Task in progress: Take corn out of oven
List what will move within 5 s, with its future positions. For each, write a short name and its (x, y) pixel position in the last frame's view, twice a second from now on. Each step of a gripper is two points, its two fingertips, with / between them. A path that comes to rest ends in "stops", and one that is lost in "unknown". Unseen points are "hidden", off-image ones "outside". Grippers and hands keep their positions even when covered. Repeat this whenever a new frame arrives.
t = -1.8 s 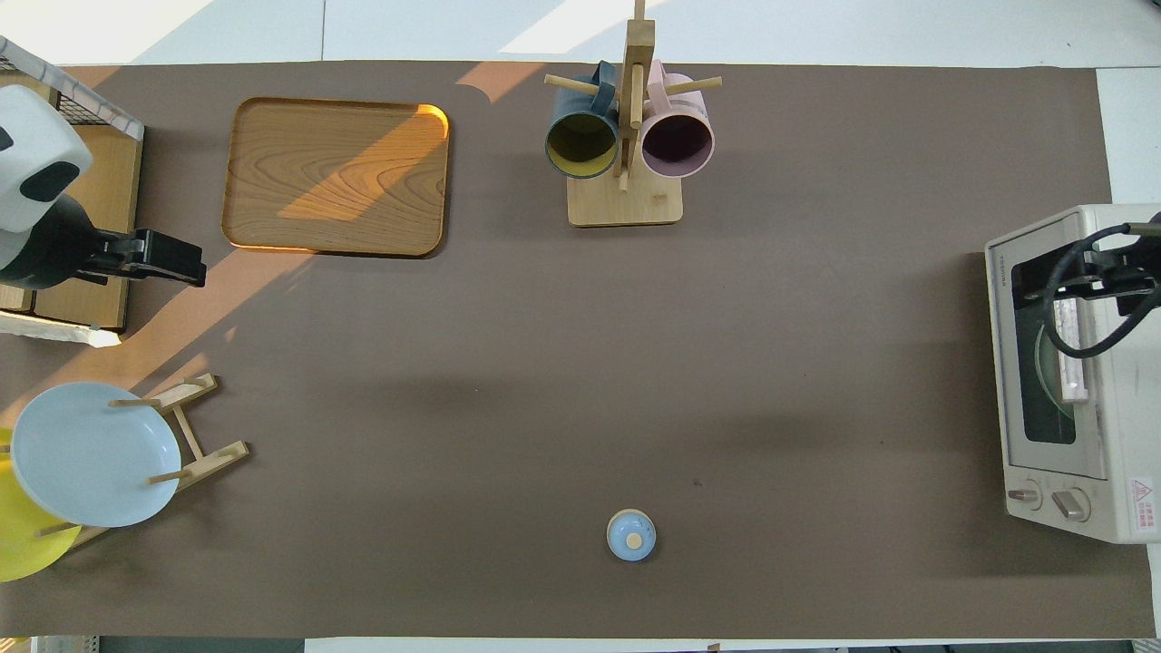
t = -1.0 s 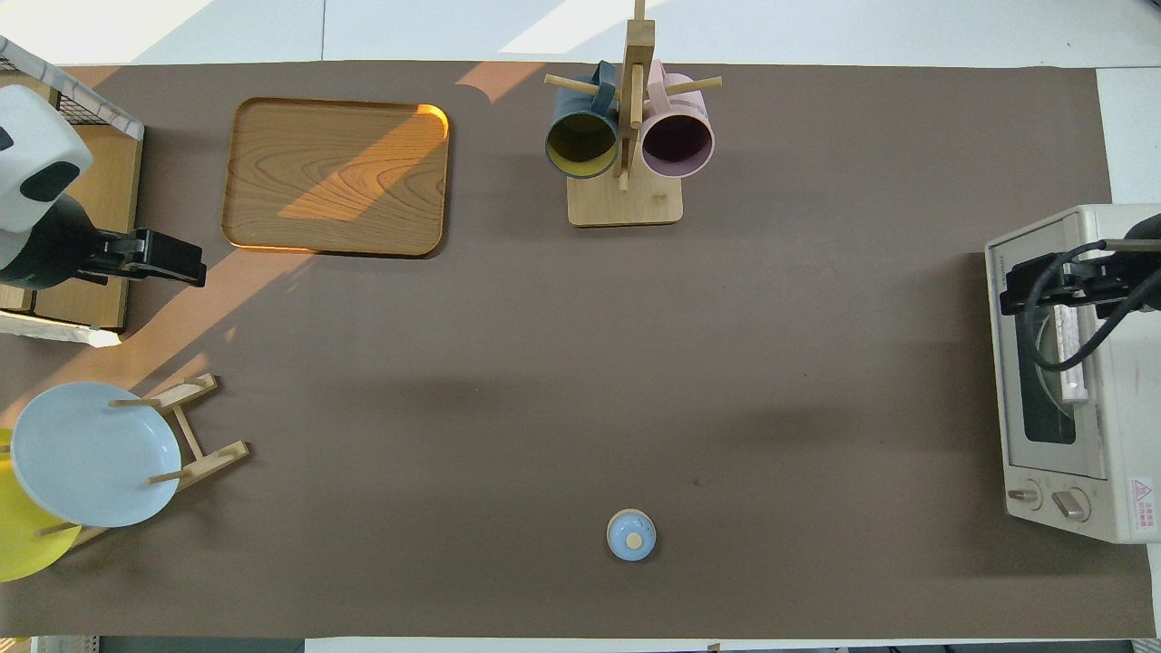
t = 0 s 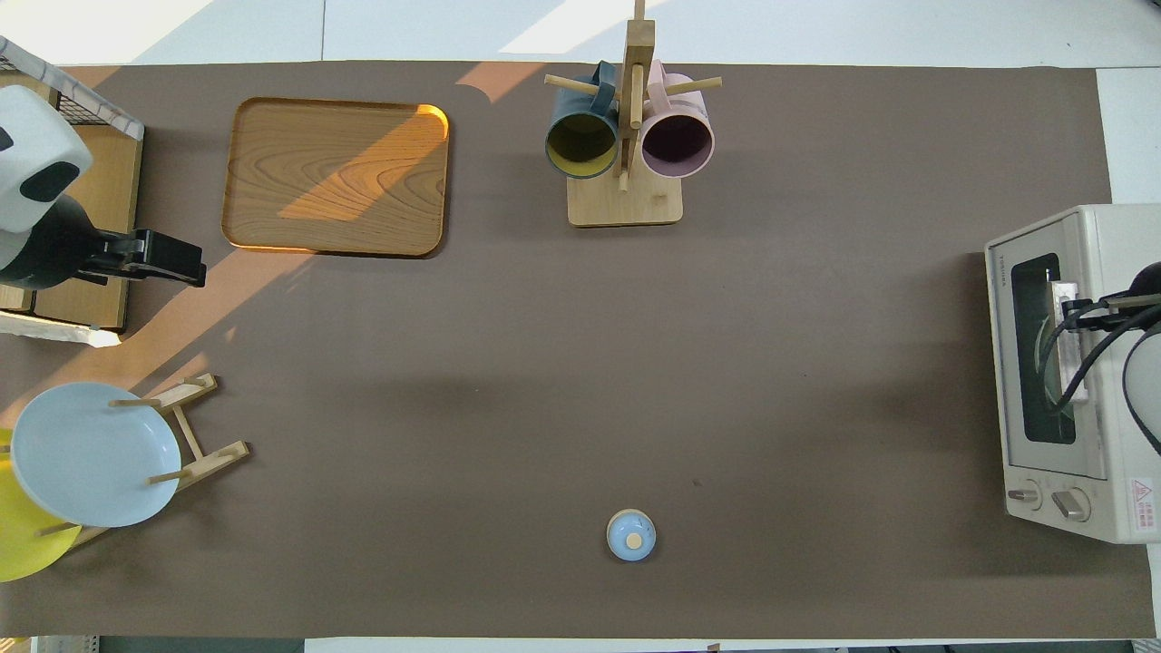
toaster oven door: (1047, 350) (1016, 351) (986, 351) (957, 353) (944, 355) stops
pale green plate: (1087, 357) hidden hidden hidden (1087, 357) (1087, 357) (1087, 357) hidden hidden (1021, 352) hidden
yellow corn cob: hidden hidden hidden hidden hidden (1070, 368) hidden hidden hidden (1010, 355) hidden
robot's left gripper: (194, 272)/(101, 272) (194, 272)/(101, 272) (194, 272)/(101, 272) (194, 272)/(101, 272) (194, 272)/(101, 272) (194, 272)/(101, 272) (194, 272)/(101, 272) (198, 275)/(104, 274) (193, 275)/(100, 275) (192, 275)/(98, 275) (224, 274)/(132, 271)
robot's right gripper: (1077, 321)/(1076, 321) (1054, 327)/(1053, 327) (961, 330)/(960, 330) (898, 330)/(897, 330) (871, 335)/(870, 335) (864, 335)/(864, 335) (885, 326)/(882, 326) (967, 340)/(927, 342) (974, 349)/(939, 354) (960, 364)/(949, 366) (871, 353)/(869, 354)

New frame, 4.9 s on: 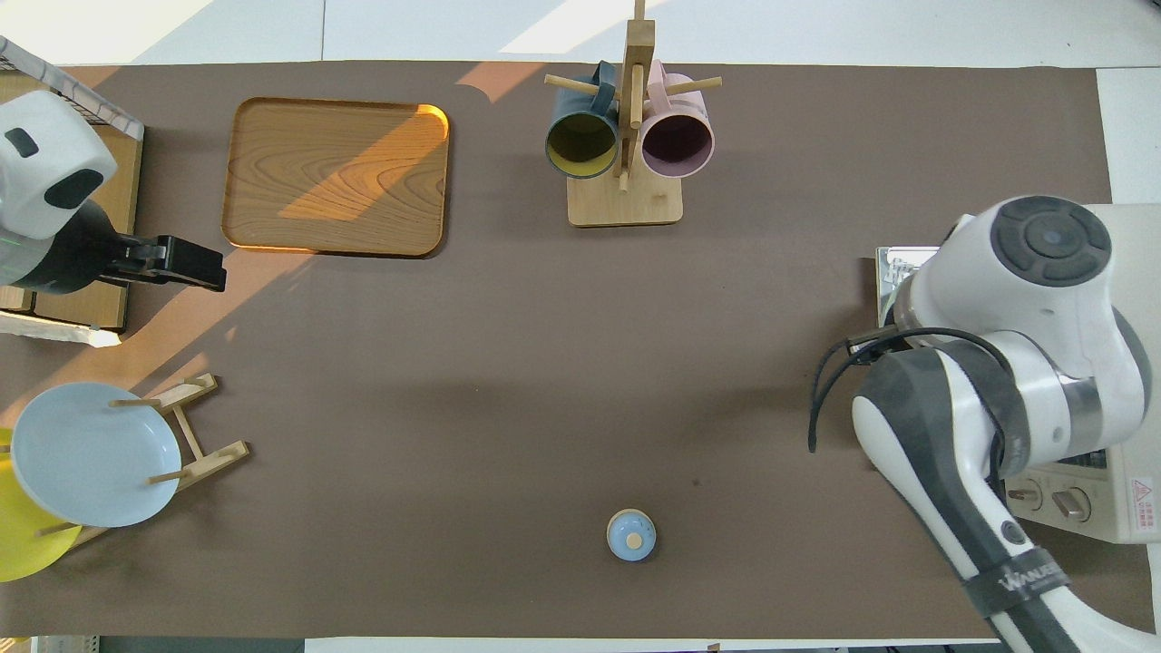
toaster oven door: (940, 355) (940, 355) (940, 355) (940, 355) (940, 355) (940, 355) (940, 355) (970, 352) (1013, 350) (1047, 350) (1047, 350)
pale green plate: hidden (767, 328) (722, 332) (674, 336) (642, 339) stops
yellow corn cob: hidden (796, 330) (747, 333) (695, 337) (659, 339) (659, 339) (659, 339) (659, 339) (657, 337) (648, 327) (513, 258)
robot's left gripper: (217, 276)/(124, 273) (244, 269)/(156, 267) (232, 255)/(145, 254) (237, 251)/(152, 251) (338, 264)/(259, 263) (565, 311)/(492, 307) (677, 340)/(608, 344) (688, 333)/(623, 343) (682, 326)/(627, 335) (663, 312)/(628, 319) (548, 249)/(510, 258)
robot's right gripper: (886, 355)/(883, 356) (705, 345)/(703, 345) (594, 335)/(592, 335) (612, 313)/(587, 309) (799, 293)/(795, 292) (850, 328)/(850, 328) (869, 339)/(868, 338) (885, 336)/(885, 336) (1036, 327)/(1035, 327) (1058, 324)/(1057, 324) (1019, 324)/(1006, 324)

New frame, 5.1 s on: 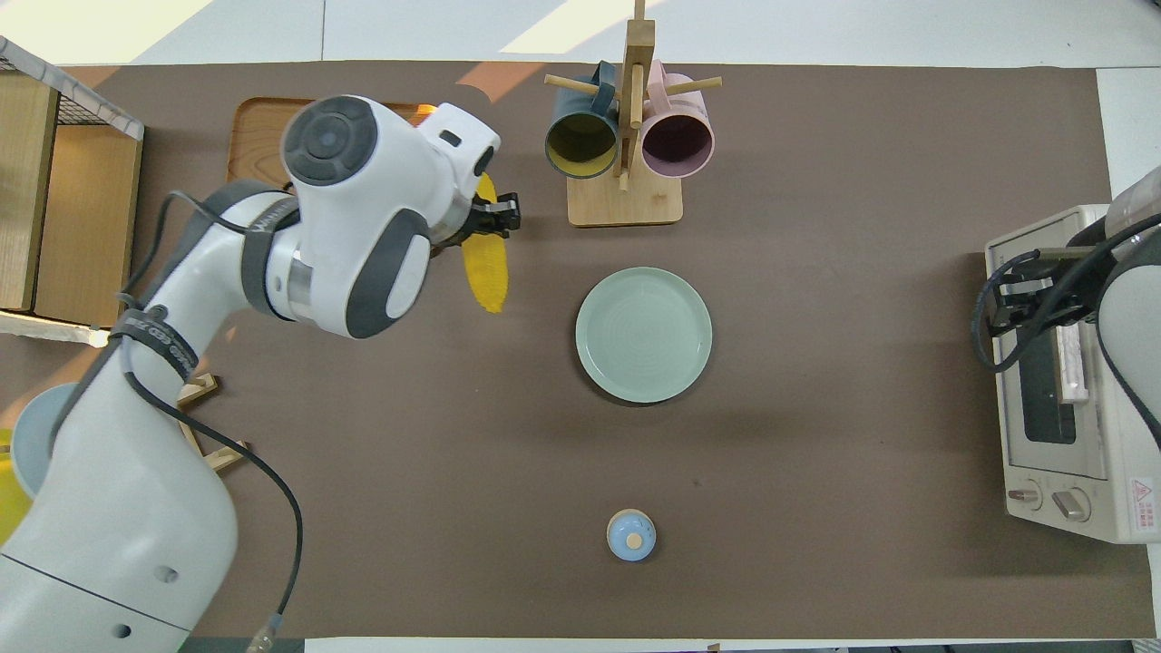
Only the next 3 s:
yellow corn cob: (483, 243) (333, 177) (327, 171) stops
robot's left gripper: (503, 227)/(466, 236) (349, 162)/(314, 168) (338, 149)/(305, 154) (342, 150)/(282, 157) (292, 131)/(222, 139) (216, 200)/(128, 209) (192, 299)/(100, 311)
robot's right gripper: (1026, 326)/(997, 327) (1078, 316)/(982, 318) (1099, 303)/(1002, 303) (1096, 302)/(998, 303) (1098, 300)/(1000, 302) (1126, 300)/(1028, 301) (1124, 300)/(1026, 302)

